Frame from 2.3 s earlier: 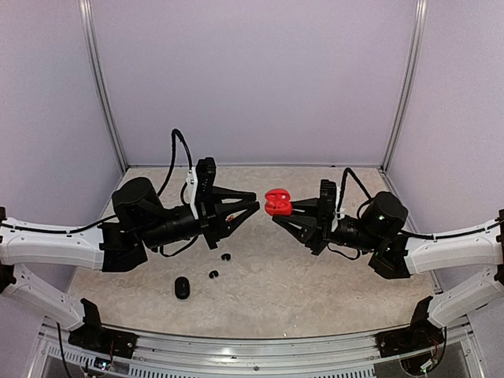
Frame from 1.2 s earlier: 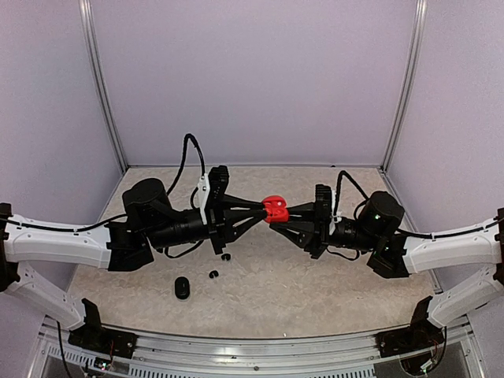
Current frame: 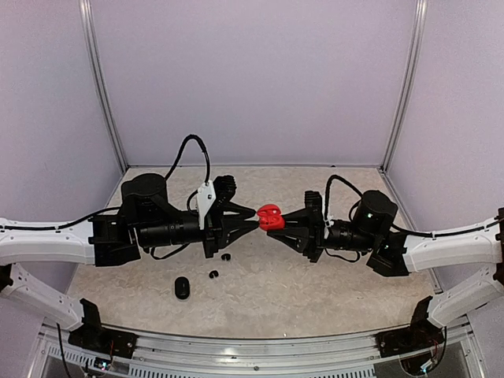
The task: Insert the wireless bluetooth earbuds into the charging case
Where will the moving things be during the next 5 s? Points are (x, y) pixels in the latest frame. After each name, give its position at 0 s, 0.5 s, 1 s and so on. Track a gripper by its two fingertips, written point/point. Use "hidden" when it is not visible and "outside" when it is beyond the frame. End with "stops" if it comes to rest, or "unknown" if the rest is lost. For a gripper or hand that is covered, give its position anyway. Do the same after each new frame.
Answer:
red charging case: (270, 217) (267, 226) (266, 230) (265, 234) (265, 234) (265, 232) (263, 231) (264, 231) (263, 234) stops
red earbud: (264, 220) (261, 229) (260, 233) (259, 237) (259, 238) (258, 236) (258, 235) (257, 235) (257, 238) stops
robot's left gripper: (254, 213)/(258, 224) (251, 223)/(253, 232) (252, 227)/(254, 237) (253, 229)/(255, 239) (252, 229)/(254, 239) (248, 228)/(250, 240) (251, 233)/(254, 246) (250, 231)/(253, 244) (252, 234)/(255, 248) (253, 236)/(255, 244) (253, 241)/(253, 241)
robot's right gripper: (268, 232)/(269, 223) (266, 240)/(267, 231) (266, 244)/(266, 235) (265, 248)/(265, 239) (265, 248)/(265, 239) (265, 247)/(265, 238) (263, 245)/(263, 236) (263, 246)/(263, 237) (263, 248)/(263, 239) stops

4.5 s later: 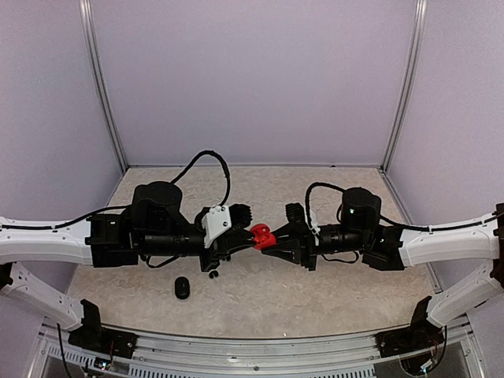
red charging case: (262, 236) (262, 237) (265, 231) (275, 221) (282, 214) (286, 212) (288, 213) (288, 213) (288, 213) (289, 211) (290, 202)
red earbud: (257, 240) (257, 241) (259, 234) (269, 224) (276, 217) (279, 215) (281, 216) (282, 216) (282, 216) (283, 213) (285, 206)
robot's left gripper: (253, 237)/(254, 243) (253, 241)/(253, 241) (251, 238)/(251, 238) (214, 201)/(215, 201) (164, 175)/(181, 175) (208, 192)/(220, 195) (224, 205)/(233, 208) (229, 215)/(236, 218) (231, 218)/(234, 219) (225, 224)/(228, 225) (236, 180)/(238, 181)
robot's right gripper: (262, 251)/(262, 242) (263, 251)/(262, 242) (265, 244)/(265, 236) (275, 234)/(276, 226) (281, 226)/(283, 218) (285, 224)/(286, 217) (287, 224)/(289, 218) (287, 225)/(289, 218) (287, 225)/(289, 218) (288, 224)/(290, 217) (289, 214)/(291, 207)

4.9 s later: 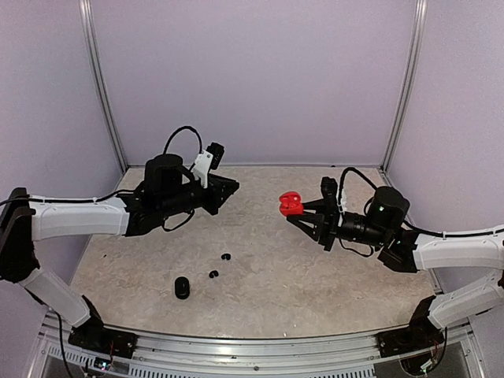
red charging case: (291, 203) (284, 196) (277, 189) (273, 187) (273, 188) (273, 189) (275, 188) (277, 187) (277, 187) (278, 191) (280, 195)
robot's left gripper: (235, 184)/(237, 185) (253, 177)/(256, 180) (262, 178)/(264, 182) (273, 187)/(275, 190) (273, 182)/(275, 186) (273, 182)/(275, 185) (273, 180)/(276, 185) (271, 179)/(275, 184) (272, 181)/(274, 184) (272, 187)/(274, 190) (272, 189)/(273, 192)
robot's right gripper: (289, 216)/(291, 209) (279, 214)/(282, 206) (271, 202)/(275, 194) (267, 199)/(271, 192) (265, 201)/(270, 194) (266, 202)/(270, 194) (268, 200)/(273, 193) (270, 199)/(275, 192) (270, 200)/(275, 193) (272, 204)/(276, 197) (273, 208)/(278, 200)

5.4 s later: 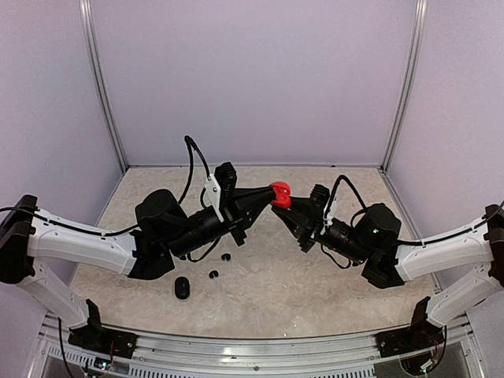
red charging case: (280, 195) (279, 195) (280, 194) (282, 191) (276, 205) (271, 218) stops
red earbud: hidden hidden hidden (274, 191) (269, 207) (264, 220) (262, 219) (262, 220) (262, 222) (262, 223) hidden
red earbud: hidden hidden (280, 196) (283, 194) (279, 209) (275, 222) (273, 221) (273, 220) (273, 223) stops
robot's left gripper: (272, 191)/(273, 193) (272, 194)/(273, 196) (275, 194)/(278, 200) (262, 188)/(274, 211) (250, 191)/(260, 219) (256, 200)/(265, 227) (263, 200)/(272, 225) (267, 202)/(277, 226) (268, 206)/(275, 237) (262, 200)/(269, 228) (263, 203)/(271, 226)
robot's right gripper: (273, 207)/(278, 199) (273, 207)/(278, 200) (274, 206)/(278, 198) (276, 202)/(281, 195) (270, 224)/(273, 215) (268, 233)/(270, 223) (266, 232)/(268, 223) (266, 231)/(268, 222) (266, 233)/(268, 223) stops

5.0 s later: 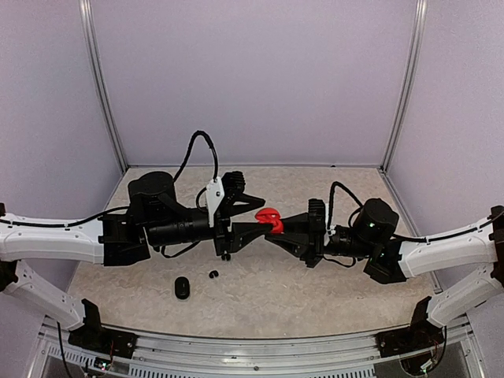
red charging case: (269, 221) (272, 216) (272, 216) (276, 209) (279, 198) (268, 192) (267, 209) (265, 217) stops
robot's left gripper: (263, 203)/(271, 226) (265, 203)/(273, 235) (266, 205)/(273, 233) (270, 220)/(273, 248) (238, 185)/(260, 220) (192, 173)/(221, 180) (179, 184)/(210, 184) (175, 190)/(207, 190) (174, 229)/(201, 227) (163, 275)/(185, 270) (169, 287)/(191, 284)
robot's right gripper: (266, 236)/(267, 227) (269, 229)/(270, 220) (270, 229)/(271, 221) (273, 224)/(274, 216) (278, 204)/(280, 199) (265, 201)/(268, 199) (266, 215)/(270, 214) (271, 217)/(278, 217) (279, 213)/(288, 210) (297, 187)/(316, 180) (315, 177)/(336, 173)

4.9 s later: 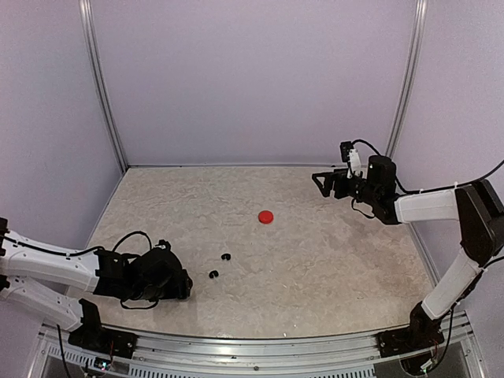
black charging case: hidden hidden (186, 285) (205, 261) (231, 246) (241, 245) (245, 244) (246, 242) (246, 241) stops
robot's left gripper: (169, 286)/(191, 283) (170, 288)/(190, 286) (174, 289)/(187, 289) (198, 257)/(211, 265) (221, 238)/(232, 253) (233, 242)/(243, 257) (236, 242)/(246, 257) (227, 232)/(244, 255) (225, 233)/(242, 255) (232, 240)/(243, 255) (233, 238)/(243, 252)
robot's right gripper: (313, 176)/(334, 172) (313, 181)/(333, 178) (314, 184)/(336, 184) (305, 200)/(316, 196) (265, 241)/(269, 234) (248, 247)/(252, 241) (240, 252)/(242, 249) (242, 247)/(244, 244) stops

